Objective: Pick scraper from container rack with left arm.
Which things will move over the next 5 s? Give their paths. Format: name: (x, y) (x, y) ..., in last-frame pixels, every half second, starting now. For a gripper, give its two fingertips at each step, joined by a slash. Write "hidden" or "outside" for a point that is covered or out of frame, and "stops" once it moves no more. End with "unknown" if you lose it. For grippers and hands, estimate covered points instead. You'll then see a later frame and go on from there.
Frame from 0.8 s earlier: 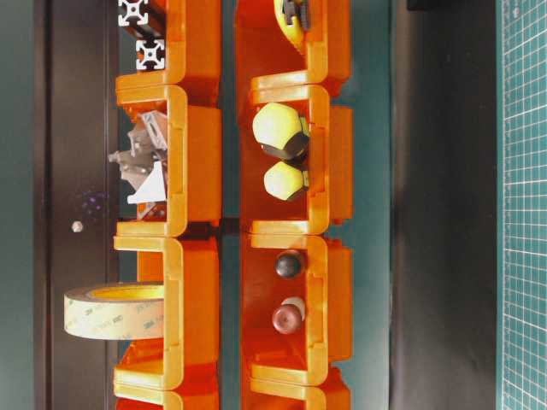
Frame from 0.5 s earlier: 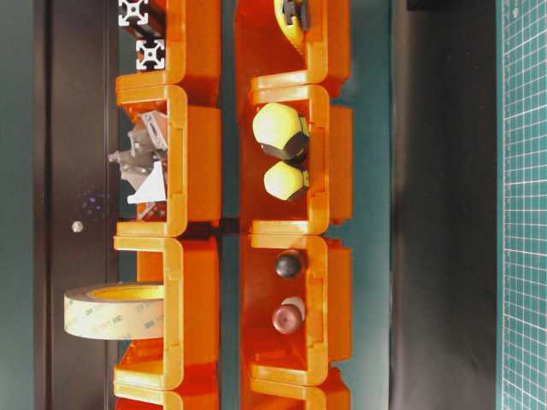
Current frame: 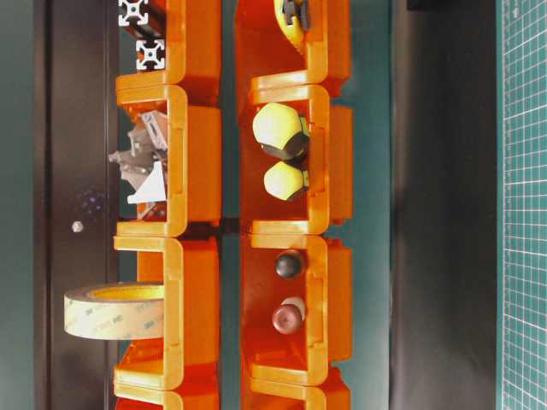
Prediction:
scraper with wooden handle: hidden hidden hidden hidden hidden hidden hidden hidden (224, 391) (265, 313) (341, 215)

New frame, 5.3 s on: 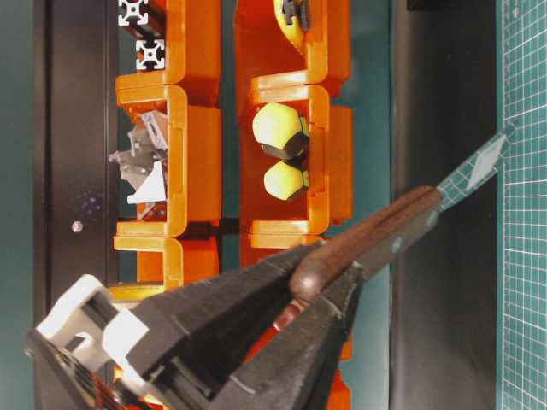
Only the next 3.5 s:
scraper with wooden handle: (397, 223) (415, 226) (444, 224) (453, 239) (440, 263) hidden (544, 214) (544, 214)
left gripper: (321, 246)/(356, 270) (333, 248)/(371, 269) (333, 259)/(399, 273) (340, 306)/(421, 299) (328, 379)/(397, 354) (286, 408)/(340, 393) outside outside

